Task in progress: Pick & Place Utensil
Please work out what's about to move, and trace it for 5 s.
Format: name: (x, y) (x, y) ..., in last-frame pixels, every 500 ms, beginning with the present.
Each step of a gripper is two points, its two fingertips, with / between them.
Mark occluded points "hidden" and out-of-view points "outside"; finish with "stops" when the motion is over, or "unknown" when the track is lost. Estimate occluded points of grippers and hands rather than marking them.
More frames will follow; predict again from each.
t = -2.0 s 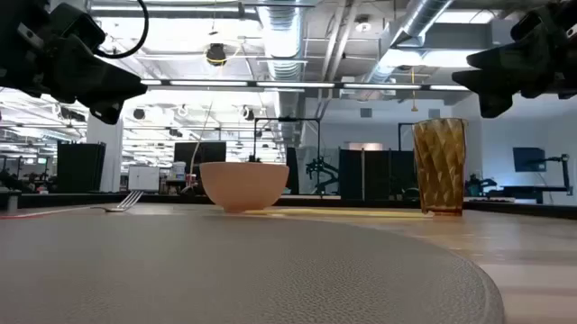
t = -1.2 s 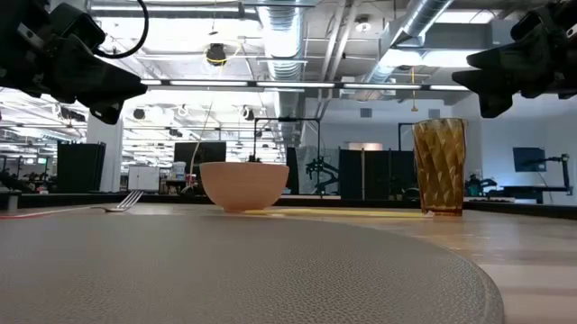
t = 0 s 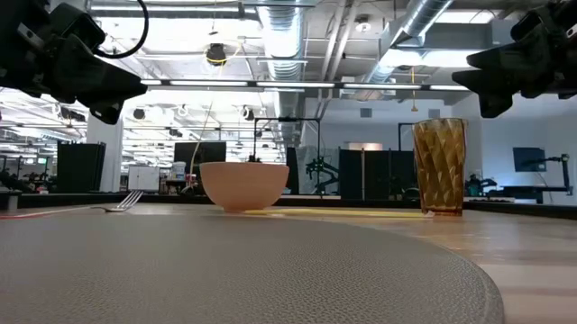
robot's left gripper: (144, 86)/(139, 81) (144, 87)/(139, 81) (144, 86)/(139, 81) (144, 86)/(139, 81) (144, 87)/(139, 81) (144, 86)/(139, 81) (144, 86)/(139, 81) (144, 86)/(139, 81) (144, 86)/(139, 81) (145, 84)/(139, 78) (148, 65)/(143, 59)

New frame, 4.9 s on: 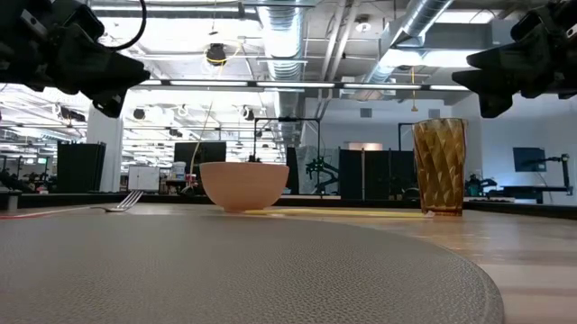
peach bowl: (243, 186) (243, 186) (243, 186) (243, 186) (243, 186) (243, 186) (246, 186) (247, 174) (235, 125) (183, 127) (137, 130)
robot's left gripper: (147, 72)/(142, 66) (149, 61)/(143, 55) (154, 53)/(146, 40) (186, 10)/outside (219, 90)/(220, 84) (230, 163)/(230, 163) (234, 141)/(234, 140) (235, 174)/(234, 176) (237, 70)/(236, 69) (148, 38)/(147, 38) (72, 42)/(70, 40)
robot's right gripper: (465, 63)/(452, 77) (465, 64)/(452, 78) (461, 28)/(451, 47) outside (383, 43)/(384, 53) (370, 60)/(374, 67) stops

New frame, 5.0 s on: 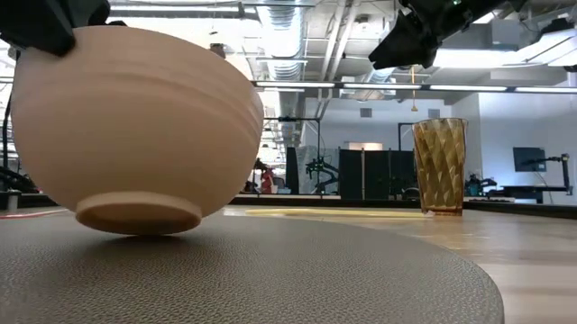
peach bowl: (137, 130) (122, 157) (115, 160) (115, 160) (115, 160) (115, 160) (115, 160) (115, 160) (115, 160) (115, 160) (121, 161)
red-handled fork: (70, 208) (70, 208) (70, 208) (70, 208) (70, 208) (70, 208) hidden (151, 79) (56, 46) hidden hidden
round grey placemat: (221, 272) (206, 272) stops
robot's left gripper: (72, 42)/(70, 40) (81, 75)/(56, 47) outside (105, 110)/(108, 102) (73, 195)/(79, 193) (75, 213)/(80, 211) (97, 187)/(97, 187) (163, 80)/(163, 80) (78, 59)/(77, 58) (64, 90)/(64, 84) (117, 94)/(121, 80)

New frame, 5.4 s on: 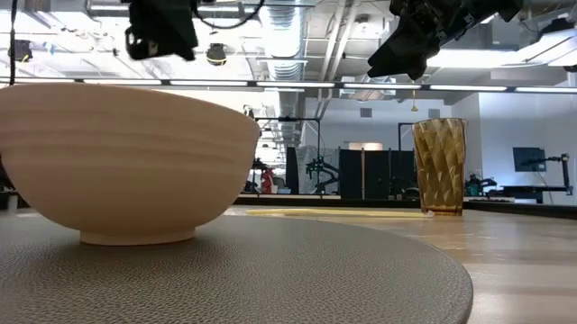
green-handled gold spoon: hidden hidden hidden hidden hidden hidden (566, 206) (554, 158) (457, 69) (362, 24) (299, 56)
robot's left gripper: (192, 58)/(194, 47) (198, 36)/(199, 31) (168, 78)/(171, 75) (170, 81)/(172, 78) (172, 79)/(175, 76) (174, 77)/(177, 73) (174, 76)/(177, 72) (175, 75)/(178, 71) (177, 73)/(180, 69) (180, 69)/(182, 66) (180, 69)/(183, 65)
robot's right gripper: (368, 64)/(367, 74) (423, 102)/(424, 114) (509, 127)/(521, 136) outside outside outside outside outside (456, 57)/(456, 57) (336, 14)/(336, 14) (280, 65)/(280, 65)

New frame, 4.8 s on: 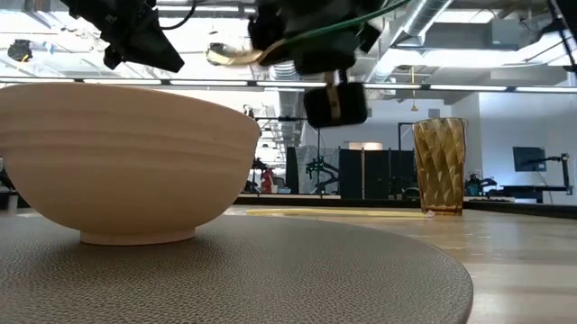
green-handled gold spoon: (307, 36) (288, 86) (281, 99) (262, 110) (198, 112) stops
amber faceted tumbler: (440, 167) (440, 167) (440, 167) (440, 167) (440, 167) (440, 167) (440, 167) (440, 167) (439, 167) (428, 152) (409, 129)
robot's right gripper: (299, 41)/(299, 41) (277, 92)/(277, 92) (267, 97)/(270, 104) (260, 89)/(270, 111) (247, 63)/(258, 97) (246, 1)/(242, 31) outside/(330, 8) (425, 83)/(427, 90) (428, 122)/(431, 126) (428, 147)/(429, 147) (407, 102)/(407, 102)

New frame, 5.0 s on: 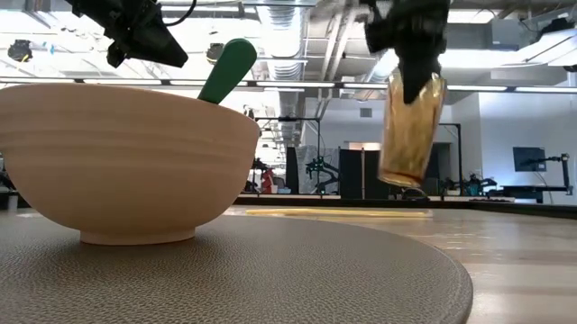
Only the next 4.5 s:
peach bowl: (126, 162) (126, 162) (110, 161) stops
green-handled gold spoon: (198, 112) (198, 112) (186, 113) stops
amber faceted tumbler: (409, 129) (348, 93) (336, 136) (328, 135) (322, 134) (316, 135) (310, 136) stops
round grey placemat: (206, 272) (206, 272) (192, 272) stops
robot's right gripper: (407, 102)/(407, 102) (376, 66)/(376, 66) (371, 106)/(370, 106) (371, 105)/(364, 107) (362, 87)/(340, 96) (339, 1)/(317, 21) (371, 12)/(358, 24) (346, 99)/(339, 107) (301, 167)/(301, 173) (280, 194)/(279, 197)

